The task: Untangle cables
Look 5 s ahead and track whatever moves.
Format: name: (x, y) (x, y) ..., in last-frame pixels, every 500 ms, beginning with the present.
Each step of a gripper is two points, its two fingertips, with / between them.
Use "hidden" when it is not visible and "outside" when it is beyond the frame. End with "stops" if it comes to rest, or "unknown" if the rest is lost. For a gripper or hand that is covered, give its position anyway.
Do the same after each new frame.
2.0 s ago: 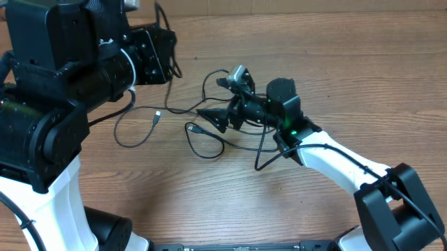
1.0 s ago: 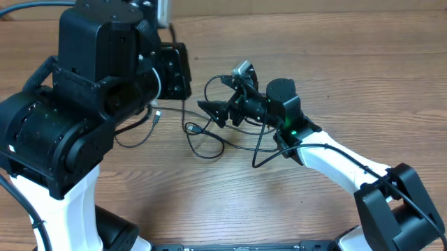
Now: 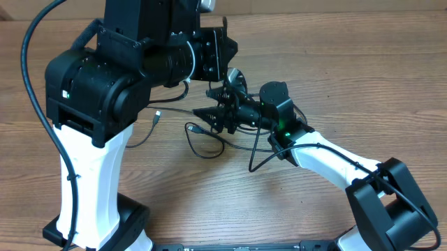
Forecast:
kinked black USB cable: (234, 82) (240, 69) (255, 70) (269, 69) (271, 67) (275, 62) (304, 39) (315, 24) (299, 26) (281, 31) (298, 41)
robot's left gripper: (235, 47)/(236, 47) (205, 60)/(205, 60) (187, 72)/(187, 72) (193, 96)/(193, 96) (189, 103)/(226, 109) stops
robot's right gripper: (198, 109)/(207, 95) (227, 85)/(227, 85) (255, 67)/(255, 67) (290, 49)/(290, 49) (291, 49)/(291, 49) (304, 31)/(304, 31) outside outside outside outside outside

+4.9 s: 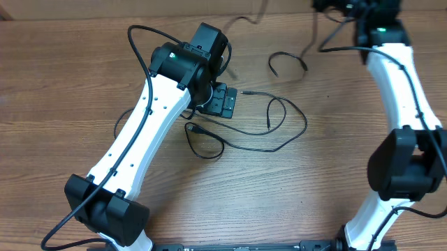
kinked black USB cable: (279, 39) (347, 46) (359, 52) (369, 61) (369, 61) (369, 60) (369, 59) (369, 57) (369, 57) (370, 54) (385, 47)
robot's right gripper: outside outside (444, 23)/outside (430, 35)/(442, 43) (352, 54)/(371, 65) (325, 76)/(349, 86) (327, 89)/(351, 100) (339, 91)/(363, 102) (344, 88)/(367, 99) (355, 72)/(375, 83) (402, 70)/(419, 82)

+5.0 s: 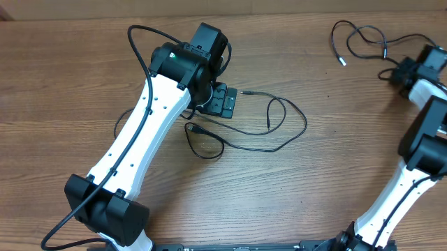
robot's right gripper: (404, 71)/(422, 83) (411, 75)/(437, 93) (384, 48)/(407, 64) (331, 52)/(355, 65) (277, 89)/(305, 94) (263, 130)/(291, 127) (264, 149)/(292, 146) (258, 135)/(285, 141) (253, 135)/(280, 144) stops

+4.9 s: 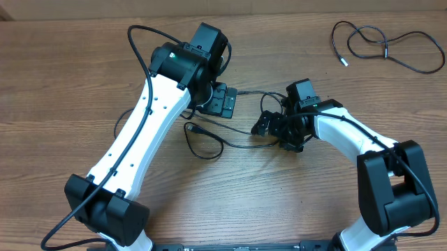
black cable with dark plug: (242, 129) (234, 125) stops
robot's left gripper: (190, 104)/(227, 109) (190, 104)/(227, 109) (190, 104)/(227, 109) (190, 104)/(227, 109) (190, 104)/(227, 109) (190, 104)/(227, 109) (190, 104)/(227, 109) (190, 95)/(227, 100) (138, 89)/(175, 83) stops
robot's right gripper: (254, 134)/(279, 145) (240, 138)/(267, 142) (236, 143)/(265, 140) (244, 146)/(271, 141) (251, 149)/(270, 141) (250, 151)/(270, 139) (245, 151)/(271, 135) (245, 149)/(270, 134) (243, 148)/(268, 131) (240, 139)/(262, 117) (233, 140)/(250, 116)

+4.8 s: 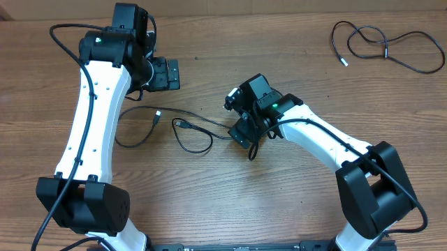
robot's right gripper: (235, 137)/(253, 114) (235, 148)/(250, 123) (234, 150)/(246, 127) (238, 143)/(242, 136) (239, 144)/(239, 144) (240, 155)/(240, 155) (240, 155)/(240, 155) (239, 153)/(239, 153) (241, 144)/(246, 135) (241, 141)/(246, 126) (241, 143)/(246, 131)

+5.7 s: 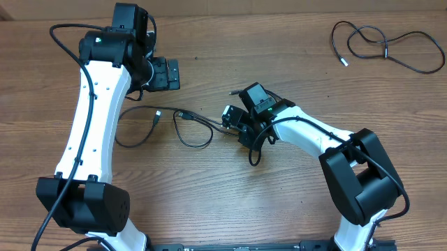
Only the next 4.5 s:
black cable with dark plug: (232, 121) (234, 124) (235, 125) (235, 125) (235, 125) (235, 125) (235, 125) (235, 125) (236, 127) (241, 133)
robot's right gripper: (244, 138)/(244, 138) (250, 141)/(250, 141) (241, 130)/(255, 105) (236, 139)/(252, 110) (246, 152)/(261, 127) (251, 151)/(264, 130) (252, 152)/(264, 133) (251, 154)/(262, 141) (252, 149)/(252, 149) (255, 163)/(255, 163)

